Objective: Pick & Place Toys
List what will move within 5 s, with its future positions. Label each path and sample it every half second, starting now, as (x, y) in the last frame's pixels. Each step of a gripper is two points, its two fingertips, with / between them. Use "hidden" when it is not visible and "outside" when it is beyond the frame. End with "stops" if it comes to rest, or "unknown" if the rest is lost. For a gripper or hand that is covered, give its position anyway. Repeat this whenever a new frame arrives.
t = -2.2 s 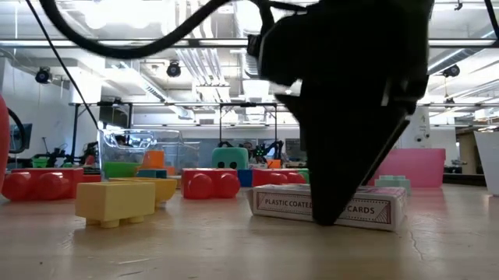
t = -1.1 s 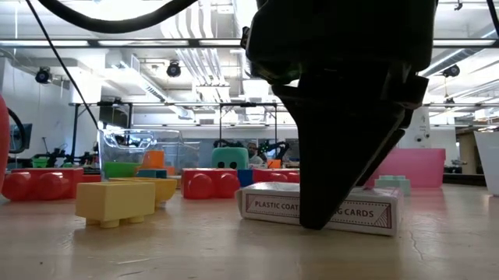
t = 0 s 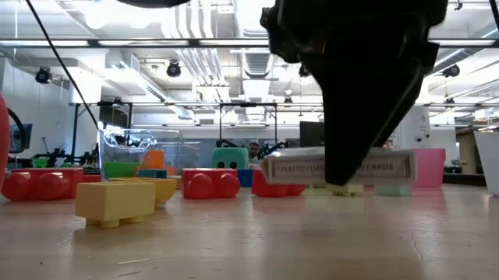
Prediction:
box of playing cards: (340, 166) (376, 117) (413, 96) (446, 93) (478, 89) hidden hidden hidden hidden hidden hidden
robot's right gripper: (335, 179)/(352, 172) (356, 123)/(381, 130) (394, 94)/(428, 108) (432, 92)/(473, 96) (479, 91)/outside outside outside outside outside outside outside

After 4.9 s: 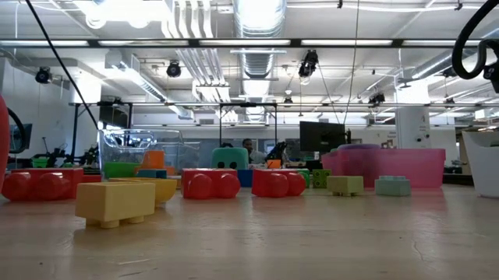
red block with round studs: (211, 184) (211, 184) (211, 184) (211, 184) (211, 184) (211, 184) (211, 184) (207, 183) (195, 181) (200, 174) (204, 155)
robot's left gripper: outside outside outside (147, 18)/outside (163, 72)/(185, 36) (193, 108)/(204, 88) (201, 151)/(210, 147) (209, 174)/(217, 173) (207, 187)/(212, 189) (210, 186)/(211, 185) (220, 165)/(220, 164)
robot's right gripper: outside outside outside outside (478, 8)/(486, 48) outside/(444, 12) outside/(395, 20) outside/(388, 6) outside stops

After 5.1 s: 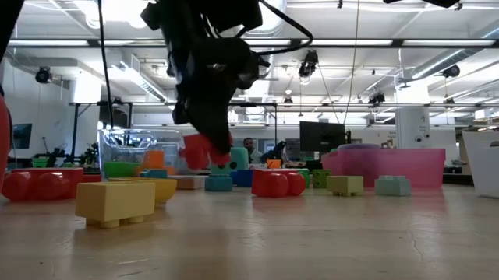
red block with round studs: (205, 151) (180, 148) (155, 144) (138, 149) (134, 160) (133, 160) (131, 163) (131, 164) (131, 165) (131, 166) (132, 170)
robot's left gripper: (224, 152)/(225, 151) (202, 99)/(202, 99) (155, 134)/(156, 134) (147, 152)/(148, 152) (142, 161)/(143, 161) (142, 162)/(143, 162) (136, 162)/(148, 162) (128, 159)/(153, 159) (135, 142)/(160, 140) (126, 127)/(151, 124) (134, 103)/(156, 96)

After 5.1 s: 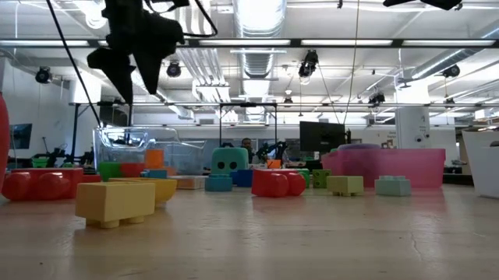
small red brick: (88, 183) (88, 183) (88, 183) (88, 183) (87, 183) hidden (90, 178) (107, 152) (148, 110) (173, 94) (149, 123)
robot's left gripper: (129, 102)/(151, 94) (91, 126)/(118, 118) (78, 164)/(107, 156) (72, 187)/(100, 185) (79, 187)/(92, 186) (72, 195)/(90, 194) (75, 195)/(86, 195) (103, 165)/(113, 163) (154, 106)/(162, 103) (175, 99)/(183, 96) (135, 136)/(144, 136)

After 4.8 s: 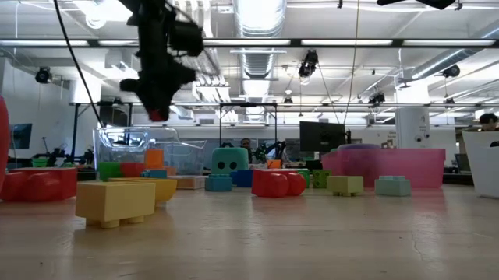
small red brick: (158, 115) (136, 136) (134, 141) (134, 141) (131, 147) (127, 153) (123, 160) (122, 168) (122, 173) stops
robot's left gripper: (154, 121)/(162, 120) (127, 146)/(135, 146) (133, 147)/(142, 146) (134, 147)/(144, 147) (120, 157)/(131, 157) (122, 162)/(133, 162) (116, 162)/(140, 161) (126, 146)/(151, 144) (150, 103)/(164, 90) (119, 102)/(97, 84) (84, 150)/(55, 146)
robot's right gripper: outside/(378, 2) outside/(378, 2) outside/(378, 2) outside/(378, 2) outside/(378, 2) outside/(378, 2) outside/(378, 2) outside/(378, 2) outside/(378, 2) outside outside

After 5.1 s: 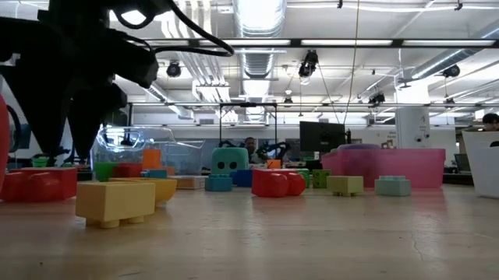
red block with round studs: (37, 184) (37, 184) (37, 184) (42, 184) (51, 166) (103, 116) (156, 88) (149, 112) (142, 137) (137, 153) (137, 157)
robot's left gripper: (85, 155)/(52, 153) (81, 174)/(31, 177) (72, 191)/(18, 202) (64, 194)/(39, 199) (70, 179)/(50, 184) (108, 121)/(110, 118) (175, 92)/(184, 88) (138, 129)/(150, 128) (137, 141)/(149, 140) (134, 160)/(145, 160) (135, 160)/(147, 161)
robot's right gripper: outside outside outside outside outside outside outside outside/(358, 2) outside/(353, 10) outside/(350, 5) outside/(350, 5)

